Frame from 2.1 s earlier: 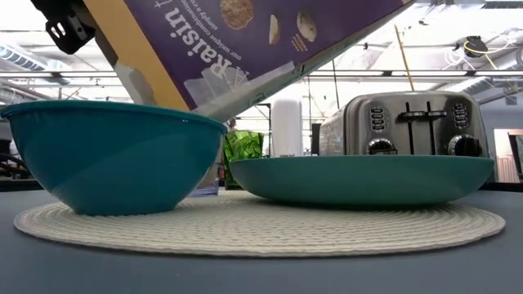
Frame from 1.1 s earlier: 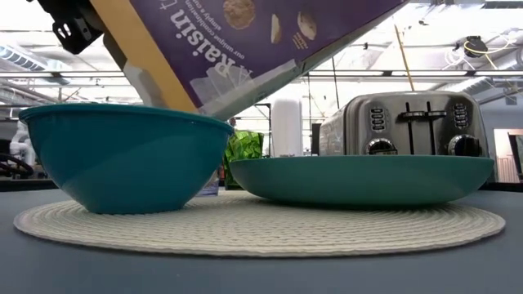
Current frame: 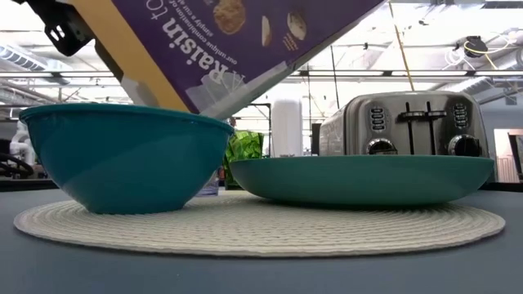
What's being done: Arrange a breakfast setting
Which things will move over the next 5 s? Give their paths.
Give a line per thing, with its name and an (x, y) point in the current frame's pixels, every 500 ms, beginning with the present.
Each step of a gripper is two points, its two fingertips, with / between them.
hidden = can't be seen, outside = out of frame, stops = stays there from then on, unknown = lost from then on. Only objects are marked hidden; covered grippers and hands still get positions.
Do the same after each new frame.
purple cereal box: (224, 37) (216, 34) (207, 33) (201, 33) (202, 33) (204, 33) (212, 32) (232, 30) (246, 27) (255, 21) (280, 16)
robot's left gripper: (115, 24)/(115, 24) (113, 25)/(113, 25) (109, 28)/(109, 28) (108, 28)/(108, 28) (113, 17)/(113, 17) (112, 25)/(112, 25) (116, 4)/(116, 4) outside outside outside outside
robot's right gripper: outside outside outside outside outside outside outside outside outside outside/(343, 5) outside/(351, 8)

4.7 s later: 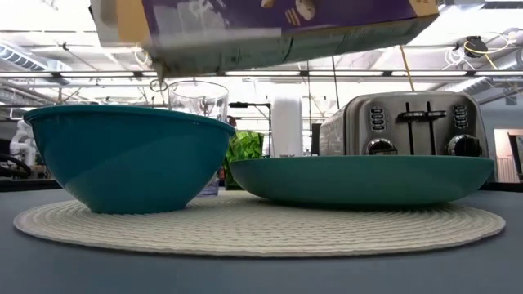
purple cereal box: (260, 18) (294, 15) (335, 16) (340, 14) (358, 10) hidden hidden hidden hidden hidden hidden
robot's right gripper: outside/(348, 2) outside/(349, 10) outside outside outside outside outside outside outside stops

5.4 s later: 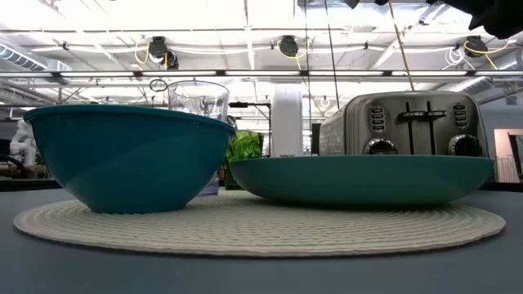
purple cereal box: (351, 2) (346, 4) (345, 5) (344, 5) (343, 6) hidden hidden (213, 14) (157, 30) (138, 52) (132, 86)
robot's left gripper: outside outside outside outside outside outside outside outside outside (117, 14)/(127, 13) (114, 56)/(124, 56)

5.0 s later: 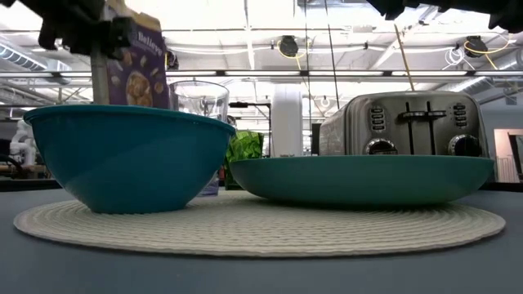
purple cereal box: (132, 86) (131, 106) (131, 108) stops
robot's left gripper: (114, 56)/(124, 56) (116, 83)/(126, 82) (116, 83)/(126, 82) (116, 83)/(126, 82) (113, 83)/(128, 82) (111, 84)/(131, 81) (107, 85)/(137, 81) (113, 76)/(144, 72) (113, 56)/(143, 49) (112, 34)/(141, 22) (106, 23)/(134, 6)

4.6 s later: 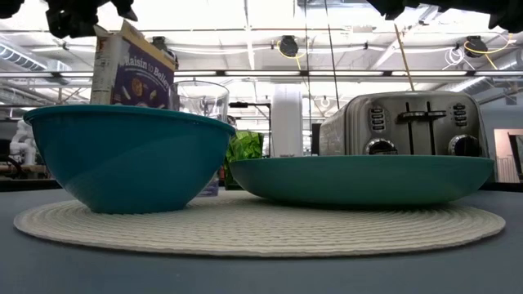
robot's left gripper: (111, 31)/(139, 17) (106, 19)/(134, 1) outside outside outside outside stops
robot's right gripper: outside outside outside outside outside outside outside outside (334, 13)/(353, 10) (373, 44)/(392, 39) (394, 57)/(412, 55)

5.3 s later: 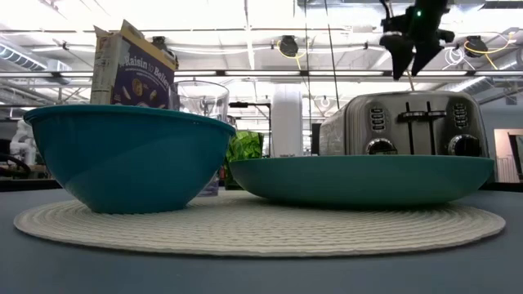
brown bagel half: hidden hidden hidden hidden hidden (418, 103) (418, 95) (407, 81) (383, 54) (358, 27) (346, 16)
robot's right gripper: (399, 77)/(417, 73) (405, 90)/(421, 83) (413, 95)/(429, 88) (416, 96)/(429, 92) (421, 107)/(428, 104) (417, 97)/(421, 96) (417, 86)/(422, 85) (405, 67)/(410, 68) (396, 58)/(400, 60) (365, 19)/(366, 26) outside/(350, 6)

